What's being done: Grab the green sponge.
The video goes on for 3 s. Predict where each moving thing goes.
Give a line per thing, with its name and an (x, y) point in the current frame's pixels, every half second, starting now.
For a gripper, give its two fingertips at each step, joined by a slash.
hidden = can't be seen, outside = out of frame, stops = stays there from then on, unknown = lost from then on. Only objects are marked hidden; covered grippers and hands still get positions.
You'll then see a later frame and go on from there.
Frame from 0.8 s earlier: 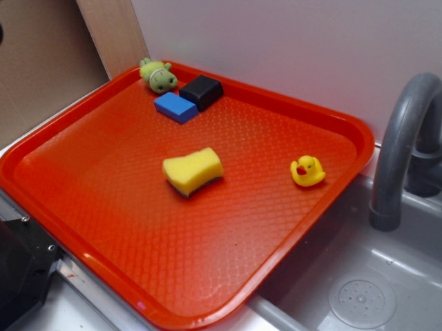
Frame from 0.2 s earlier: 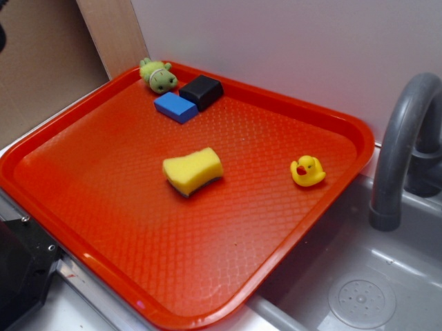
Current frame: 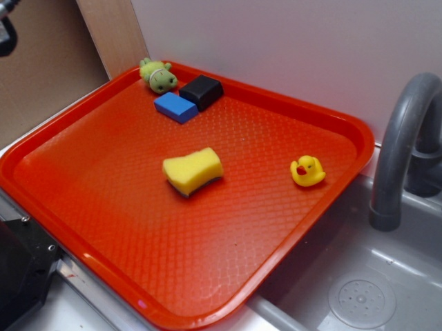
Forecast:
yellow and green sponge: (193, 172) (193, 172) (193, 172) (193, 172) (177, 153) (137, 105) (97, 58)
robot's right gripper: outside/(7, 40) (95, 41)/(117, 65) (149, 77)/(167, 109) (183, 136)/(206, 170) (196, 164)/(216, 194) (178, 165)/(191, 185) (119, 64)/(140, 70)

